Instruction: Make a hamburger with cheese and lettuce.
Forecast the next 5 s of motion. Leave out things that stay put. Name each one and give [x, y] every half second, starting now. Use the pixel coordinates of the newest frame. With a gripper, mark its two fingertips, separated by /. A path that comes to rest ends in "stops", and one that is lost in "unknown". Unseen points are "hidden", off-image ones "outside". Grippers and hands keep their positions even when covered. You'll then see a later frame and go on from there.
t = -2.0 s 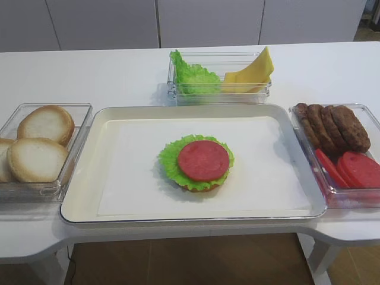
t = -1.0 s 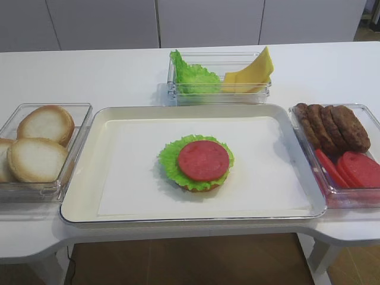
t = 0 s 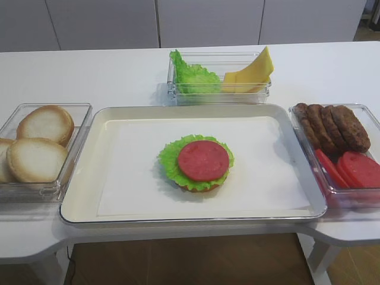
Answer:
robot's right gripper: outside outside [369, 19]/outside [299, 69]/[327, 63] [282, 112]/[303, 105] [291, 111]/[308, 104] [288, 117]/[309, 108] [288, 116]/[307, 109] [292, 119]/[304, 114] [295, 118]/[302, 115] [297, 111]/[304, 108]

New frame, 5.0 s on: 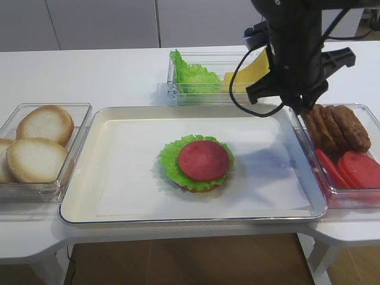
brown meat patty: [309, 124] [315, 113] [320, 98] [327, 87] [297, 94] [252, 120] [223, 128] [218, 138] [217, 139] [212, 146] [197, 167]
robot's right gripper: [297, 112]/[304, 109] [302, 95]/[310, 93] [311, 76]/[319, 74] [318, 65]/[326, 63] [288, 69]/[297, 66] [235, 98]/[242, 94] [203, 111]/[210, 107] [198, 124]/[204, 120] [196, 127]/[203, 121] [187, 134]/[196, 129] [178, 140]/[195, 129]

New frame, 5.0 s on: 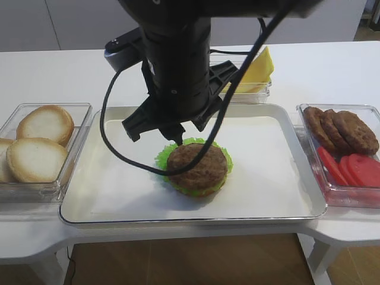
robot's right gripper: [178, 140]/[195, 129] [189, 139]/[206, 129] [279, 69]/[299, 67] outside outside outside stops

